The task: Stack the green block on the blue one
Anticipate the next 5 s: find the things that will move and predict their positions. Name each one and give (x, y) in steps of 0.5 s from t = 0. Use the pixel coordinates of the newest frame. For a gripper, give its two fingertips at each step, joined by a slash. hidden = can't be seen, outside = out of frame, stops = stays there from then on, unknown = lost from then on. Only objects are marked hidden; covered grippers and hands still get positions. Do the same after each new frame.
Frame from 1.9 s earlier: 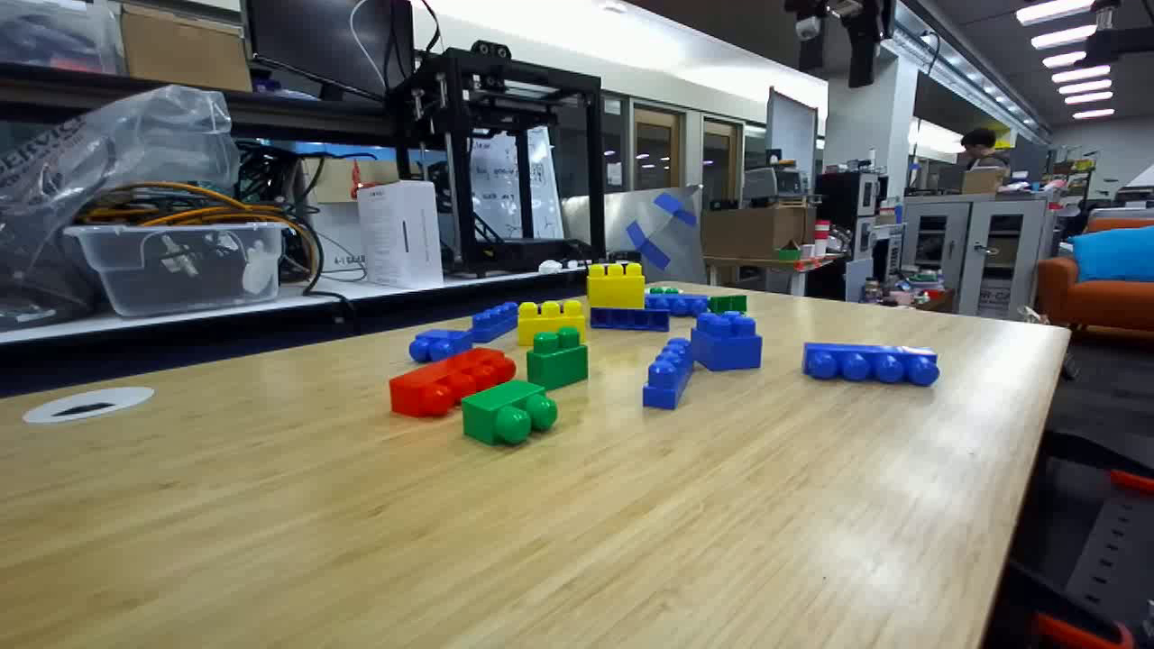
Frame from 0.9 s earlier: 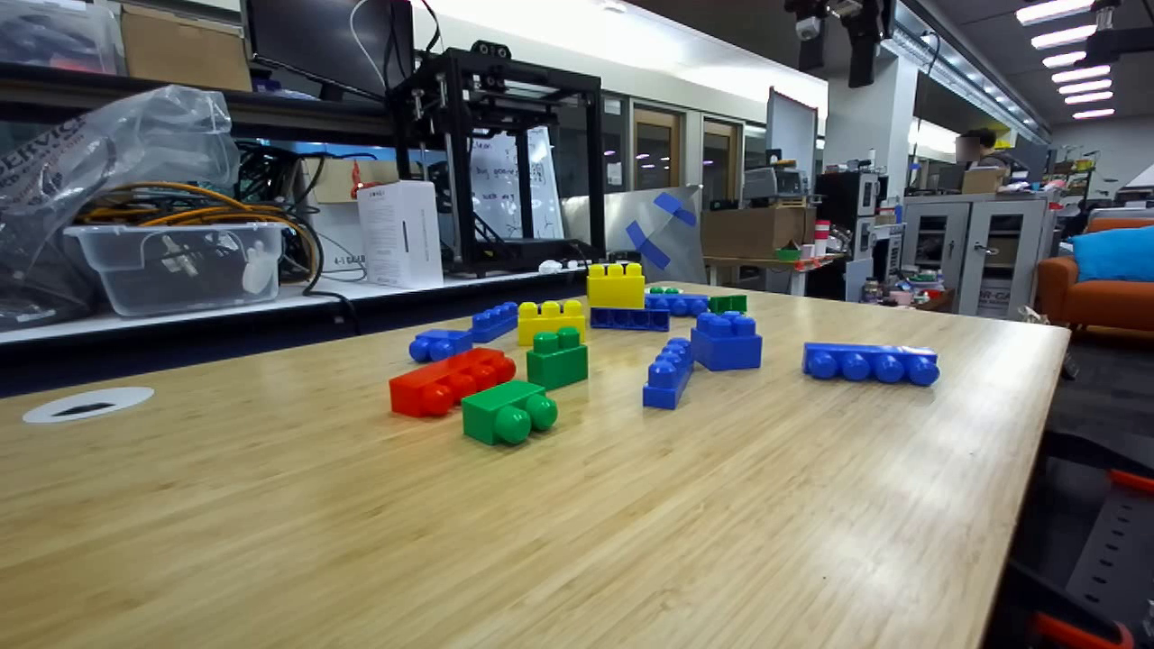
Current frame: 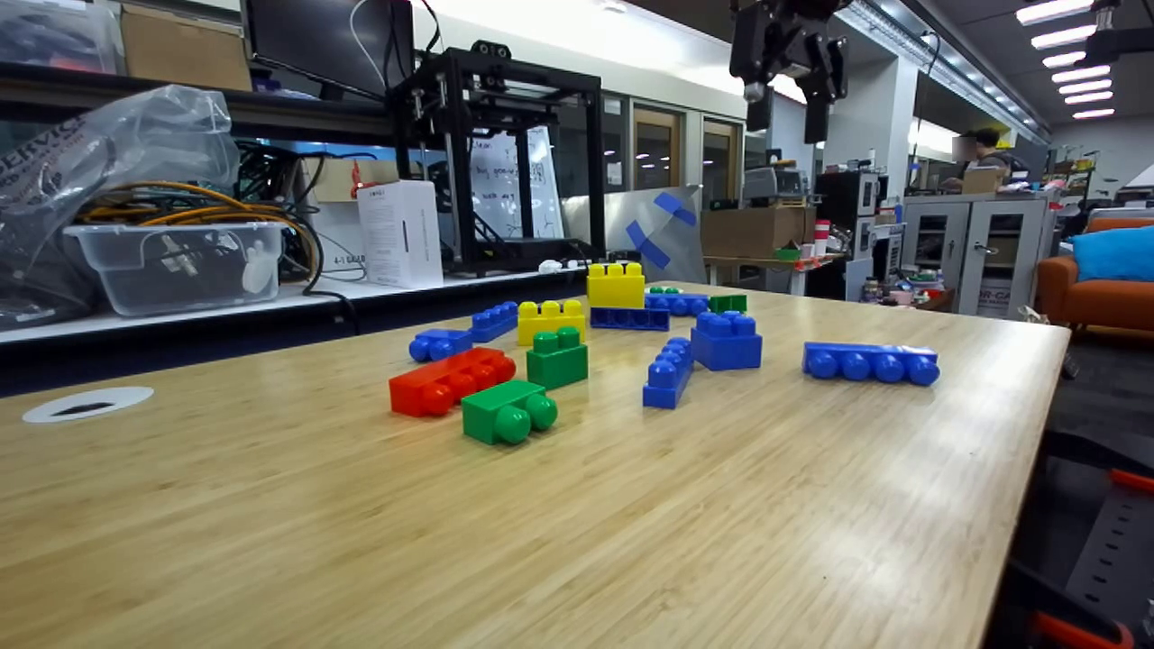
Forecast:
gripper: (811, 142)/(760, 131) (760, 176)/(695, 163) (700, 204)/(628, 193) (639, 234)/(568, 226) (585, 267)/(518, 259) (587, 290)/(517, 290) (608, 299)/(533, 306) (609, 322)/(540, 322) (604, 348)/(540, 345) (592, 359)/(547, 356) (582, 354)/(557, 352)

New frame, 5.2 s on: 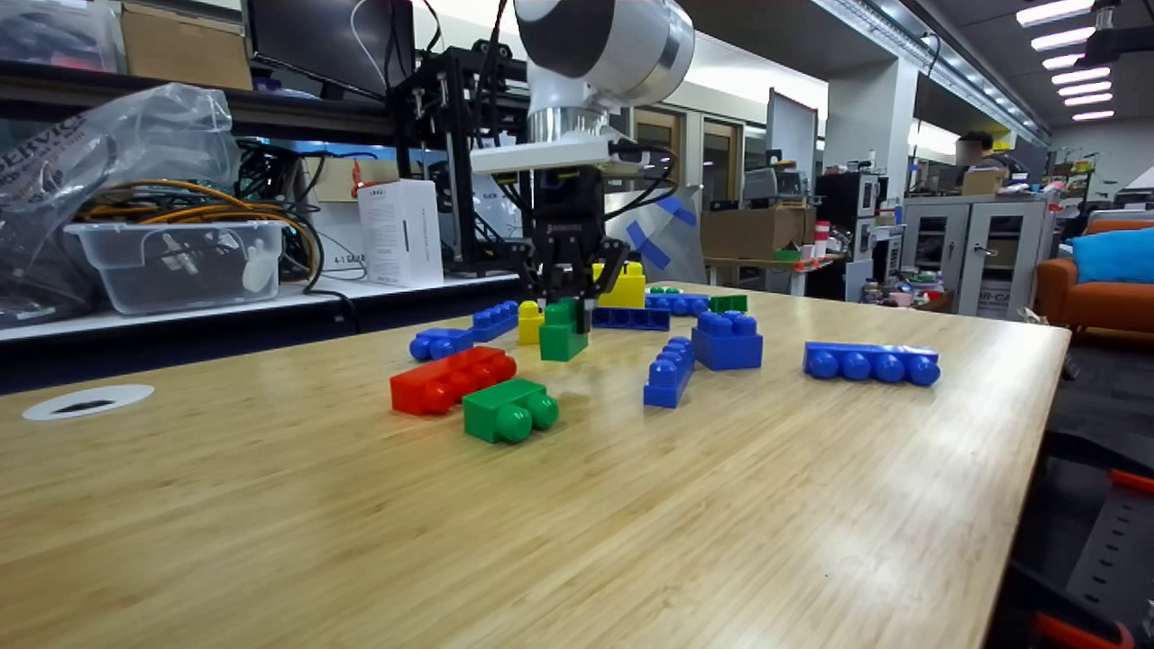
green toy block: (563, 332) (635, 232) (714, 231) (738, 241) (726, 266) (711, 292) (712, 291) (713, 289) (715, 288) (723, 296) (725, 296)
gripper: (581, 333)/(555, 332) (646, 233)/(616, 232) (720, 233)/(694, 233) (745, 246)/(721, 246) (736, 275)/(713, 276) (719, 294)/(696, 296) (714, 294)/(691, 296) (719, 289)/(695, 291) (723, 287)/(698, 290) (730, 296)/(706, 300) (730, 295)/(709, 300)

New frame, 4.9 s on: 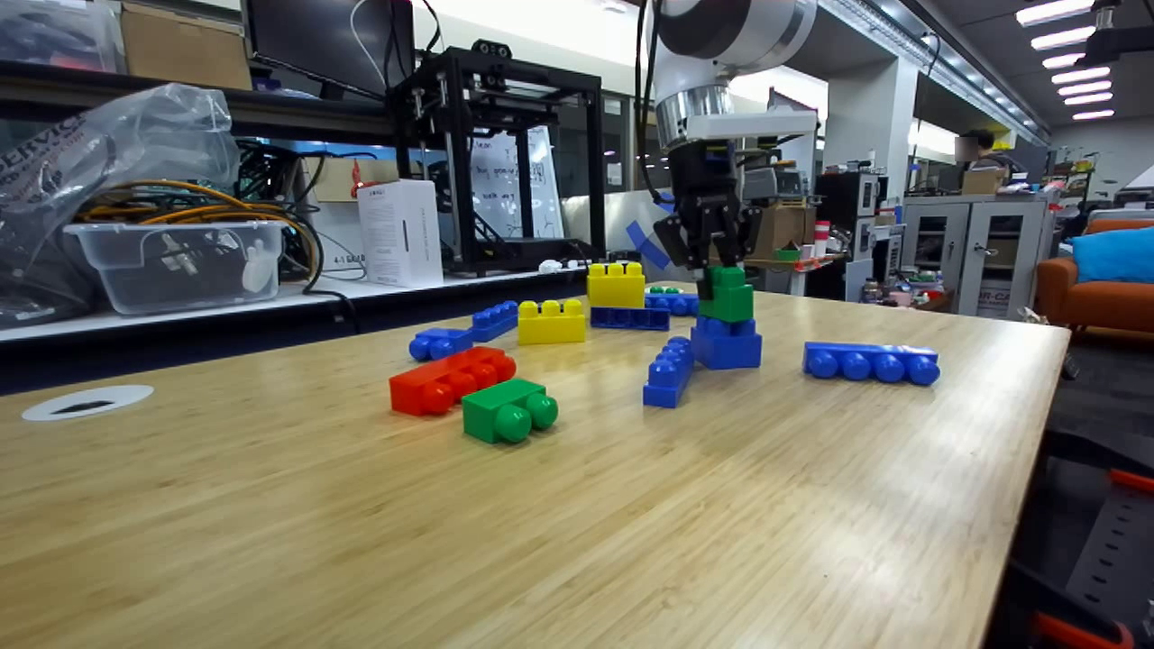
gripper: (730, 295)/(708, 300) (726, 293)/(705, 297) (724, 290)/(701, 293) (725, 293)/(701, 296) (726, 309)/(702, 313) (729, 305)/(694, 310) (731, 268)/(667, 275) (752, 220)/(687, 217) (800, 154)/(745, 144) (827, 138)/(778, 124) (828, 138)/(779, 124)

